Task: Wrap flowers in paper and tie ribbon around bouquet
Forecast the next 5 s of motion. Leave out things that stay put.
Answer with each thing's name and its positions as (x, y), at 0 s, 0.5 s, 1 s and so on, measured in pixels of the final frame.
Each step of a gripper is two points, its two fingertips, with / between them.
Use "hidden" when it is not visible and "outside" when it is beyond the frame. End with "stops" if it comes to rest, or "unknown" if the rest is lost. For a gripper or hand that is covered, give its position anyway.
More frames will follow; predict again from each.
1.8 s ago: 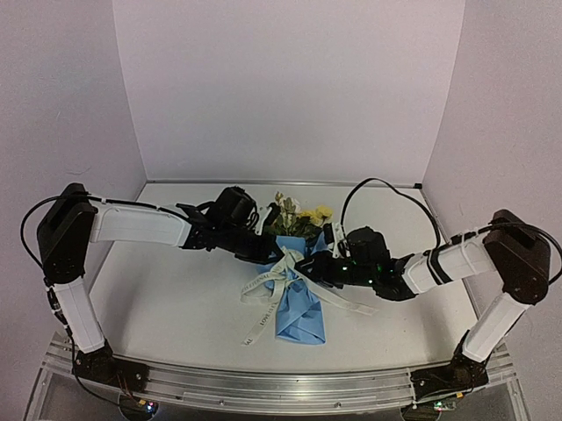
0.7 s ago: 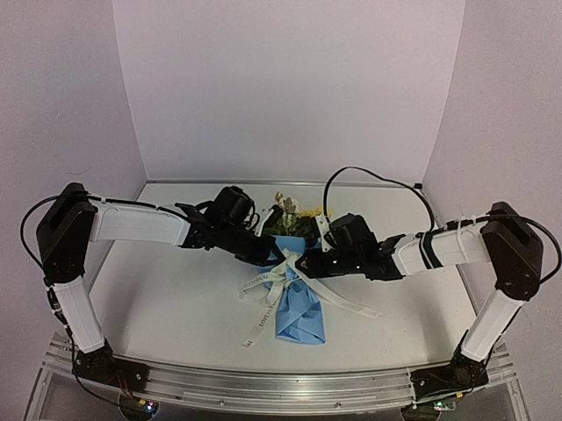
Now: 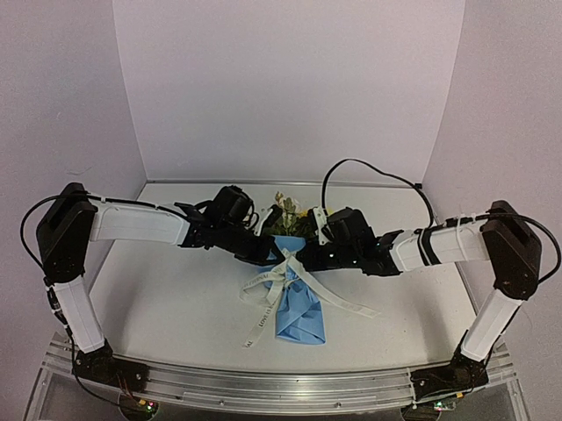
left gripper: (285, 258)/(284, 261) (274, 259)/(272, 262) (278, 262)/(275, 266) (281, 260)/(280, 263) (282, 261)/(280, 264) (282, 261)/(280, 264) (282, 255)/(280, 259) (282, 250)/(280, 253) (280, 255)/(278, 259) (278, 253)/(276, 257) (276, 257)/(274, 261)
right gripper: (296, 254)/(299, 261) (310, 265)/(315, 274) (300, 271)/(309, 282) (271, 286)/(280, 297) (262, 279)/(270, 291) (257, 286)/(266, 299) (266, 283)/(273, 296) (278, 282)/(282, 294) (299, 280)/(302, 291) (306, 298)/(312, 306) (308, 300)/(316, 307)

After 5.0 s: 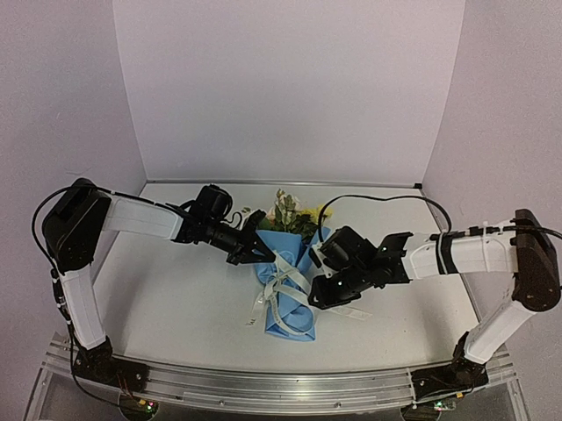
cream printed ribbon: (295, 295) (295, 296) (295, 296) (295, 296) (295, 296) (294, 297) (294, 297) (295, 294) (293, 292) (290, 286) (288, 282)
left gripper: (276, 257)/(274, 261) (278, 259)/(276, 262) (278, 259)/(276, 262) (278, 259)/(276, 263) (276, 261)/(275, 264) (275, 262)/(273, 265) (273, 264)/(271, 267) (269, 270)/(267, 274) (254, 275)/(252, 278) (241, 276)/(240, 280) (230, 273)/(228, 276)
right gripper: (308, 300)/(316, 307) (283, 303)/(296, 313) (275, 322)/(287, 331) (279, 324)/(290, 332) (282, 325)/(291, 333) (283, 326)/(291, 333) (287, 325)/(293, 330) (311, 302)/(315, 308) (332, 299)/(334, 304) (343, 296)/(344, 301) (350, 291)/(351, 295)

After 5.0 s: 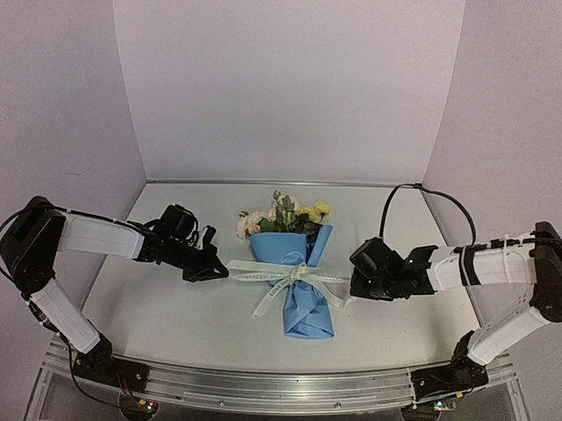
left gripper: (229, 273)/(227, 276) (234, 271)/(232, 275) (240, 263)/(238, 267) (247, 255)/(245, 259) (245, 254)/(243, 257) (248, 250)/(241, 256) (247, 259)/(238, 271) (249, 269)/(240, 286) (264, 273)/(257, 288) (263, 278)/(261, 281) (248, 271)/(245, 274)
right gripper: (350, 290)/(351, 295) (341, 291)/(342, 295) (336, 292)/(341, 298) (332, 292)/(340, 301) (329, 285)/(338, 295) (333, 286)/(339, 294) (336, 285)/(340, 292) (338, 284)/(341, 291) (340, 285)/(342, 292) (340, 286)/(343, 292) (347, 282)/(348, 287)

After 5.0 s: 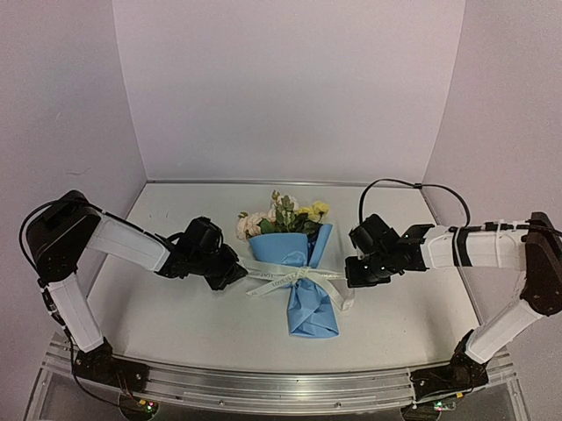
bouquet wrapped in blue paper: (294, 261) (294, 261) (294, 261) (290, 262) (284, 263) stops
cream printed ribbon: (295, 280) (292, 279) (289, 280) (281, 281) (271, 282) (266, 283) (271, 284) (274, 285) stops
left gripper: (249, 272)/(246, 275) (235, 266)/(233, 269) (228, 268)/(226, 271) (217, 267)/(215, 270) (205, 264)/(203, 267) (199, 261)/(196, 265) (208, 259)/(196, 269) (230, 282)/(217, 287) (244, 281)/(234, 285) (243, 283)/(235, 287) (238, 286)/(233, 289)
right gripper: (347, 282)/(349, 287) (345, 284)/(347, 289) (347, 286)/(348, 291) (341, 288)/(343, 293) (333, 291)/(335, 296) (328, 294)/(331, 300) (322, 293)/(334, 303) (306, 284)/(320, 292) (309, 288)/(323, 294) (314, 287)/(325, 292) (319, 284)/(326, 289)

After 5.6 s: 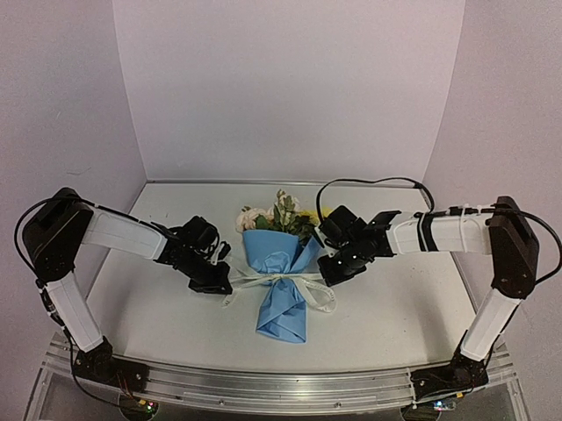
cream printed ribbon: (279, 282) (280, 281) (280, 281) (279, 282) (280, 283) (280, 284) (277, 284) (274, 284) (270, 284) (268, 284) (266, 283)
left gripper: (233, 289)/(230, 293) (228, 290)/(225, 294) (222, 291)/(219, 294) (219, 284)/(213, 288) (220, 273)/(209, 278) (220, 262)/(205, 267) (223, 263)/(210, 268) (226, 269)/(218, 273) (229, 274)/(226, 277) (224, 265)/(214, 271) (220, 256)/(203, 264)
right gripper: (325, 282)/(328, 286) (341, 280)/(344, 285) (353, 279)/(355, 285) (357, 277)/(360, 283) (357, 275)/(361, 282) (357, 272)/(362, 280) (347, 277)/(351, 284) (332, 284)/(335, 290) (318, 290)/(320, 296) (318, 288)/(321, 295) (317, 285)/(323, 294)

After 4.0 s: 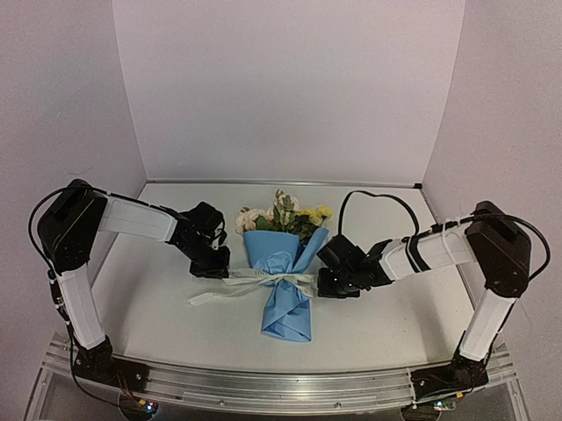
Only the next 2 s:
left gripper: (229, 274)/(226, 277) (224, 265)/(214, 271) (220, 256)/(203, 264) (215, 231)/(192, 242) (209, 183)/(184, 196)
right gripper: (318, 290)/(320, 296) (318, 288)/(321, 295) (317, 285)/(323, 294) (328, 268)/(336, 281) (356, 231)/(364, 252)

